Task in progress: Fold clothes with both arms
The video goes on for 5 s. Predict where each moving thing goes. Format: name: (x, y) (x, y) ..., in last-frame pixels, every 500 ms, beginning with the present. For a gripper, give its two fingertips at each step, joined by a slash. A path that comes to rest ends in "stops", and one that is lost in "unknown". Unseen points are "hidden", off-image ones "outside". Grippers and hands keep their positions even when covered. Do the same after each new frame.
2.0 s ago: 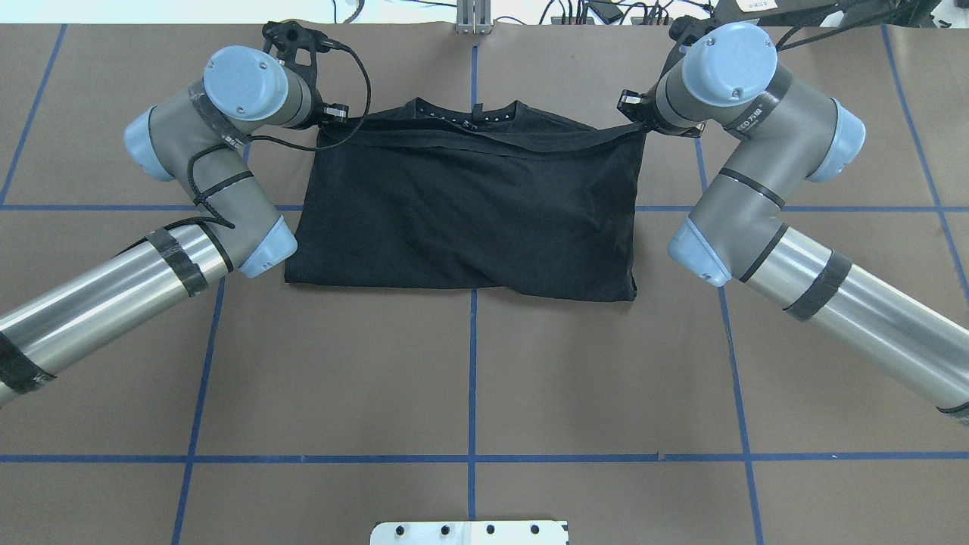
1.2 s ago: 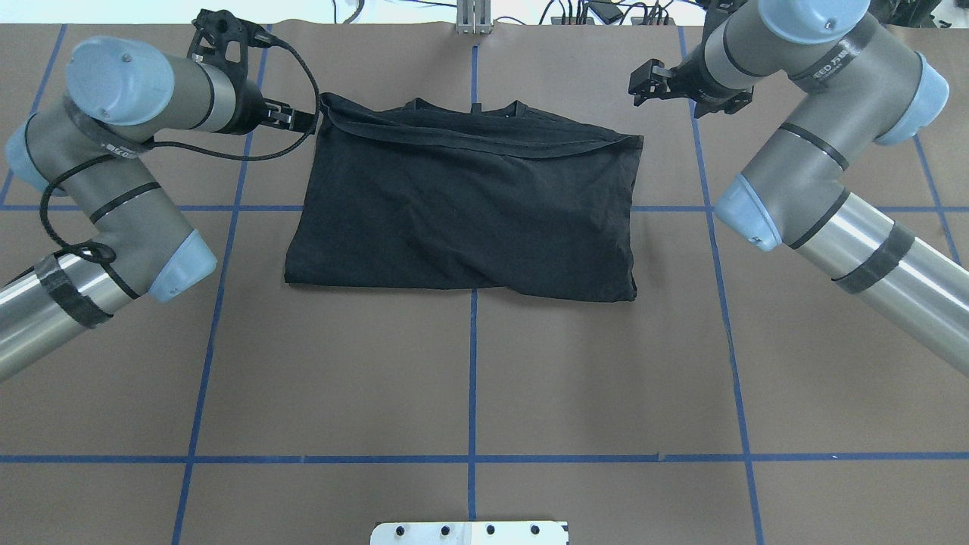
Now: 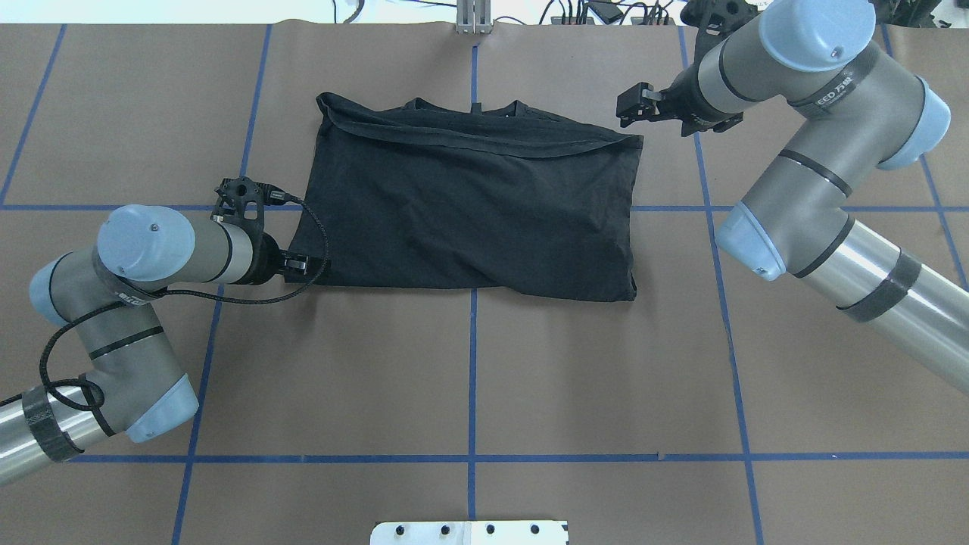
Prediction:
black T-shirt: (469, 204) (469, 204) (467, 205) (451, 207) (390, 201) (376, 194) (361, 187) stops
robot's left gripper: (280, 259)/(328, 268) (281, 262)/(324, 270) (304, 268)/(310, 269) (278, 252)/(279, 253) (193, 157)/(194, 157) (201, 88)/(205, 90) (186, 68)/(217, 84) (168, 66)/(215, 90) stops
robot's right gripper: (625, 121)/(681, 129) (625, 122)/(681, 130) (626, 123)/(682, 131) (621, 127)/(676, 135) (607, 137)/(662, 144) (599, 141)/(654, 148) (553, 126)/(608, 136) (486, 136)/(533, 158) (472, 165)/(514, 189) (473, 182)/(509, 201) (472, 182)/(506, 201)

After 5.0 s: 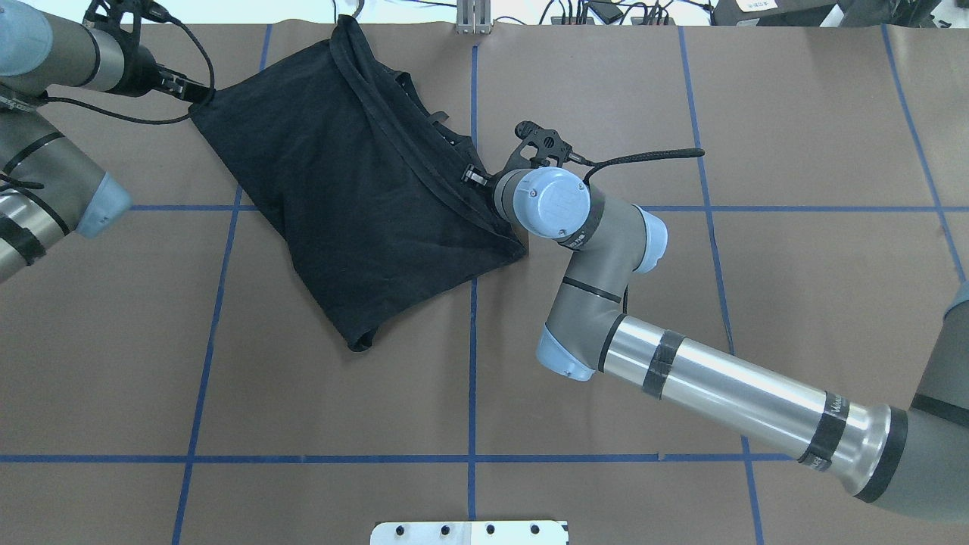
black T-shirt: (359, 186) (359, 186) (359, 186) (370, 197) (389, 228) (395, 247) stops
robot's left gripper: (165, 71)/(212, 94) (164, 72)/(212, 95) (163, 73)/(210, 96) (163, 74)/(211, 96) (165, 74)/(213, 97) (167, 75)/(214, 98) (167, 75)/(214, 98) (167, 76)/(214, 98) (166, 77)/(213, 100) (141, 110)/(188, 134) (127, 121)/(176, 145)
robot's right gripper: (473, 182)/(507, 201) (472, 188)/(491, 198) (474, 190)/(486, 197) (498, 219)/(499, 219) (497, 294)/(499, 294) (495, 315)/(498, 316) (486, 296)/(525, 302) (454, 296)/(515, 286) (445, 303)/(504, 285) (472, 325)/(528, 302) (445, 323)/(497, 300)

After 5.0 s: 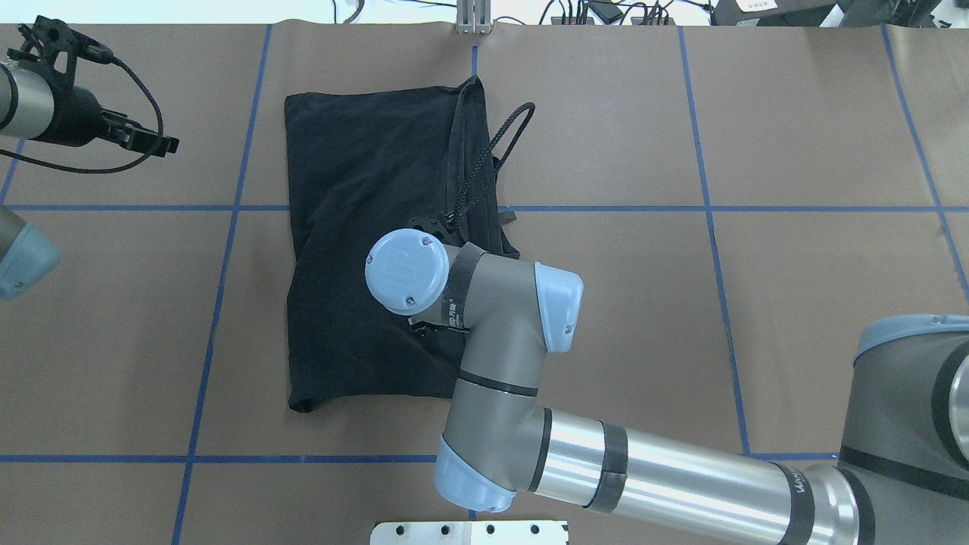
black T-shirt: (395, 247) (395, 247) (395, 247) (395, 247) (395, 247) (395, 247) (396, 247) (398, 248) (407, 254) (421, 263) (421, 263)
robot's right gripper: (446, 323)/(498, 299) (452, 328)/(499, 305) (461, 332)/(504, 309) (460, 344)/(500, 323) (466, 353)/(502, 333) (475, 349)/(498, 336) (480, 346)/(493, 339) (489, 343)/(489, 342) (533, 351)/(533, 351) (532, 378)/(545, 372) (515, 357)/(566, 335)

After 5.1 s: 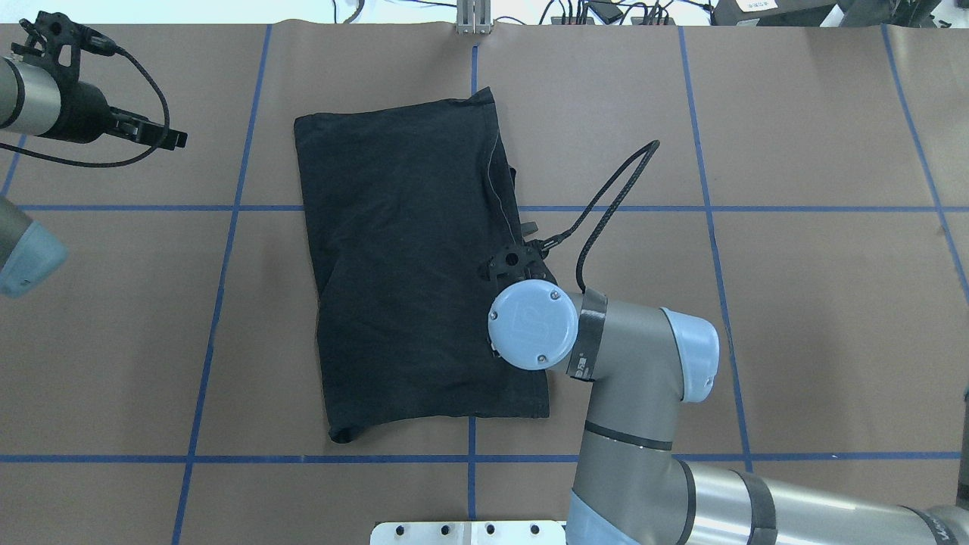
robot's left gripper: (135, 119)/(184, 139) (176, 150)/(227, 155) (256, 274)/(308, 266) (294, 386)/(348, 376) (309, 418)/(359, 408) (322, 422)/(366, 413) (331, 426)/(368, 419) (346, 425)/(360, 423) stops
robot's right gripper: (516, 341)/(571, 319) (529, 287)/(589, 275) (541, 286)/(601, 278) (544, 285)/(603, 277) (543, 285)/(602, 277) (543, 285)/(602, 277) (543, 285)/(602, 277) (543, 285)/(602, 278) (526, 297)/(582, 300) (510, 314)/(559, 321) (506, 315)/(543, 321)

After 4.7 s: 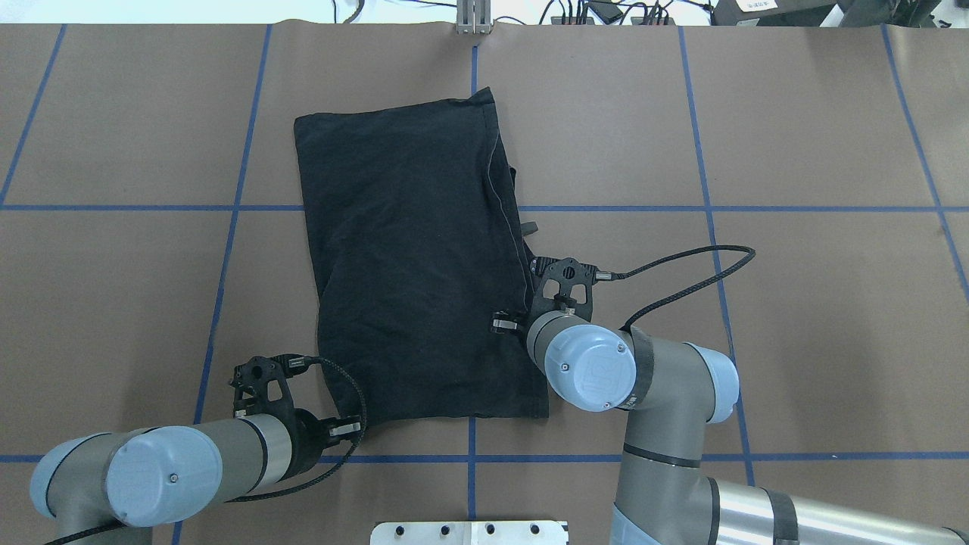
black T-shirt: (421, 263) (421, 263) (421, 263) (421, 266) (421, 279) (424, 288) (427, 266) (430, 236) (433, 208) (433, 199) (433, 190)
robot's left gripper: (354, 424)/(355, 424) (353, 425)/(355, 424) (353, 425)/(354, 424) (356, 425)/(357, 425) (364, 423)/(365, 423) (364, 409)/(366, 409) (358, 341)/(360, 341) (341, 261)/(343, 261) (332, 194)/(333, 193) (330, 165)/(331, 165) (335, 148)/(336, 148)
robot's right gripper: (506, 314)/(549, 321) (506, 315)/(541, 320) (521, 319)/(523, 319) (519, 319)/(522, 319) (505, 345)/(508, 345) (503, 352)/(506, 352) (507, 311)/(510, 311) (517, 267)/(520, 268) (522, 230)/(525, 230) (510, 187)/(513, 187) (510, 160)/(512, 161)

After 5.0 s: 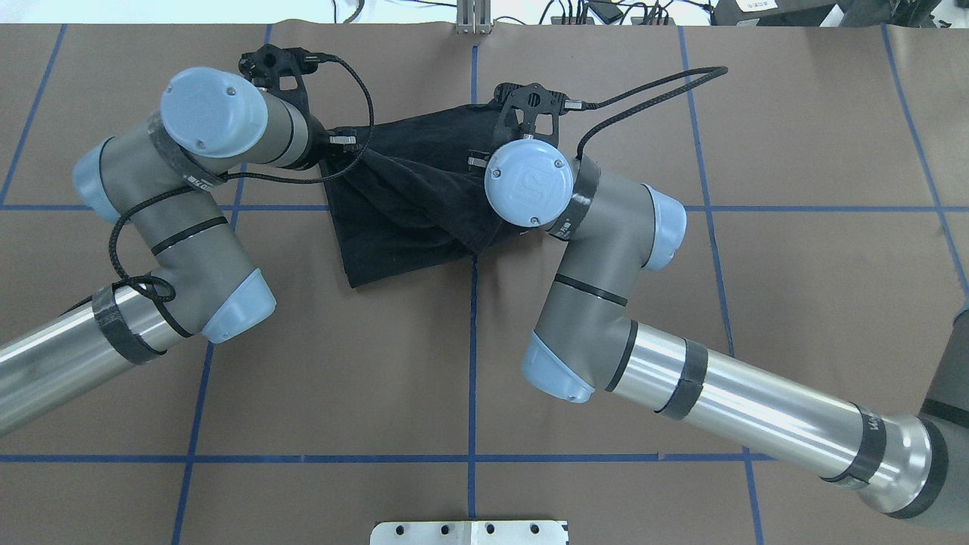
black T-shirt: (433, 191) (429, 183) (425, 175) (423, 168) stops
robot's left gripper: (334, 150)/(336, 150) (338, 132)/(339, 131) (331, 128)/(332, 128) (311, 116)/(331, 117) (263, 111)/(314, 121) (234, 115)/(284, 130) (232, 115)/(282, 130) (231, 114)/(281, 129) (231, 114)/(281, 128) (222, 117)/(272, 132) (210, 124)/(261, 139)
robot's right gripper: (510, 162)/(512, 162) (504, 151)/(507, 151) (500, 135)/(502, 135) (488, 123)/(497, 124) (454, 87)/(499, 95) (424, 136)/(481, 143) (424, 157)/(451, 161) (430, 170)/(430, 170) (425, 181)/(425, 181) (440, 143)/(440, 143) (473, 72)/(473, 72)

